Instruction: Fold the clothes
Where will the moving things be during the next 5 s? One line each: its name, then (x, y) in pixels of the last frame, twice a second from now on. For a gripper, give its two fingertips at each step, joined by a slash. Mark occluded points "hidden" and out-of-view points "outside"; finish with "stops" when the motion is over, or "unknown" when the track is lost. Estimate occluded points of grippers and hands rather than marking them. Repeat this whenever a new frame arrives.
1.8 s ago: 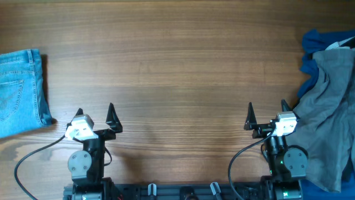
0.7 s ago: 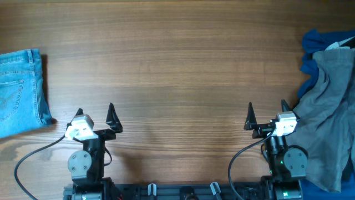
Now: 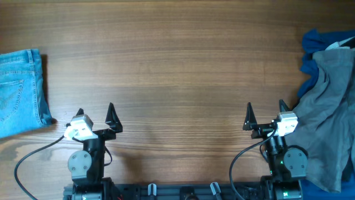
grey shorts: (327, 119) (327, 119) (324, 119) (320, 118) (318, 118) (318, 118) (317, 116) (308, 111) (289, 104) (271, 97) (255, 101)
dark blue garment: (329, 114) (329, 114) (329, 114) (329, 114) (329, 114) (329, 114) (328, 114) (325, 116) (324, 122) (324, 128) (324, 131)
robot's left gripper: (83, 109)/(110, 104) (82, 108)/(110, 103) (80, 103)/(109, 96) (81, 98)/(109, 90) stops
robot's right gripper: (249, 104)/(279, 101) (253, 97)/(283, 95) (247, 83)/(276, 82) (258, 62)/(286, 66) (310, 68)/(330, 82) (315, 80)/(332, 93) (325, 83)/(325, 83) (325, 59)/(326, 59) (279, 19)/(279, 19) (226, 35)/(226, 35) (180, 96)/(171, 77)

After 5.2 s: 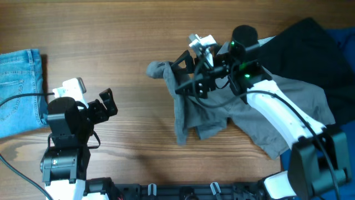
grey shorts: (250, 106) (244, 103) (242, 102) (241, 102) (240, 101) (240, 101) (219, 99) (192, 97) (166, 94) stops
black garment: (304, 69) (304, 69) (302, 69) (301, 69) (300, 69) (300, 69) (299, 70) (298, 71) (297, 71) (302, 70) (315, 75)
robot's left gripper: (81, 99)/(109, 91) (80, 98)/(109, 89) (78, 92)/(107, 84) (94, 82)/(119, 75) (145, 72)/(162, 69) (170, 82)/(185, 80) (163, 69)/(163, 69) (95, 101)/(95, 101) (99, 120)/(99, 120) stops
robot's right gripper: (176, 92)/(167, 72) (193, 48)/(199, 51) (232, 58)/(250, 68) (234, 69)/(257, 60) (236, 73)/(260, 70) (237, 75)/(261, 74) (237, 75)/(261, 74) (256, 58)/(256, 58) (245, 64)/(245, 64) (243, 70)/(243, 70) (302, 74)/(306, 77)

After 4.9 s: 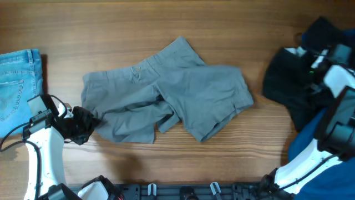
grey shorts: (166, 94) (166, 94) (166, 94) (165, 85) (164, 75) (165, 74) (165, 74) (165, 74) (165, 74) (171, 73) (178, 71)
robot's left gripper: (99, 121)/(99, 121) (99, 121)/(99, 120) (99, 122)/(99, 120) (99, 121)/(99, 120) (99, 101)/(99, 99) (101, 103)/(109, 85) (93, 103)/(107, 85) (99, 103)/(112, 85) (109, 91)/(119, 81) (116, 88)/(116, 88) (120, 89)/(120, 89)
robot's right gripper: (299, 78)/(302, 80) (260, 58)/(272, 60) (230, 79)/(247, 74) (233, 73)/(234, 72) (227, 7)/(227, 7) (214, 48)/(235, 49) (203, 103)/(222, 100) (185, 106)/(203, 102) (193, 108)/(200, 108) (235, 95)/(236, 95) (234, 81)/(248, 79)

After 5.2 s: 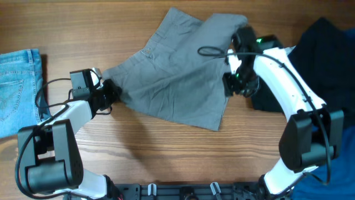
grey shorts: (181, 71) (181, 71) (181, 71) (183, 72) (184, 73) (174, 74) (167, 78) stops
robot's left gripper: (120, 90)/(120, 90) (115, 92)/(128, 80) (107, 83)/(122, 70) (107, 89)/(121, 77) (112, 87)/(116, 83) (97, 98)/(97, 98) (97, 127)/(97, 127) (102, 132)/(102, 132) (86, 121)/(89, 112) (86, 126)/(91, 111) (89, 125)/(95, 111)
robot's right gripper: (225, 96)/(239, 94) (208, 122)/(221, 122) (211, 125)/(214, 125) (220, 129)/(220, 129) (222, 130)/(223, 130) (221, 126)/(222, 126) (228, 136)/(229, 136) (233, 138)/(234, 138) (229, 121)/(239, 123) (219, 60)/(234, 63) (208, 49)/(220, 56)

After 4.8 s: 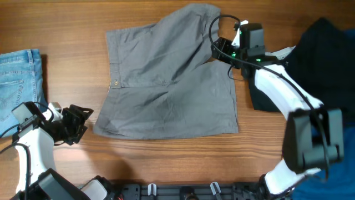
grey shorts: (169, 79) (169, 79) (179, 84) (184, 87) stops
robot's left gripper: (87, 126)/(93, 111) (92, 125)/(99, 111) (90, 126)/(98, 112) (88, 115)/(99, 98) (110, 85)/(130, 76) (129, 80)/(144, 77) (124, 80)/(141, 76) (127, 80)/(142, 77) (135, 80)/(137, 79) (133, 76)/(133, 76) (105, 82)/(105, 82)
robot's right gripper: (211, 45)/(225, 51) (210, 54)/(211, 54) (235, 75)/(235, 75) (242, 56)/(256, 65) (243, 73)/(262, 81) (243, 76)/(262, 83) (243, 76)/(262, 84) (243, 76)/(262, 84) (243, 76)/(262, 84) (243, 76)/(262, 84) (243, 82)/(262, 90)

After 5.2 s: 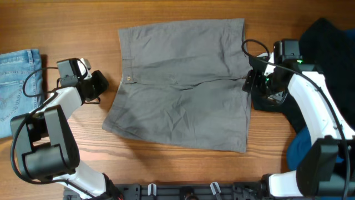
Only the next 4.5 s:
grey shorts: (183, 86) (183, 86) (183, 86) (183, 85) (162, 85) (149, 85) stops
robot's left gripper: (107, 82)/(107, 82) (114, 91)/(123, 84) (119, 88)/(130, 82) (126, 82)/(126, 82) (94, 85)/(94, 84) (83, 99)/(95, 80) (86, 127)/(100, 104) (81, 146)/(89, 119) (83, 151)/(88, 124) (82, 150)/(87, 123)
robot's right gripper: (243, 88)/(263, 96) (242, 87)/(262, 96) (241, 87)/(262, 96) (241, 88)/(262, 96) (240, 89)/(263, 98) (234, 89)/(256, 99) (222, 97)/(243, 113) (204, 135)/(224, 152) (198, 140)/(214, 154) (198, 145)/(208, 157)

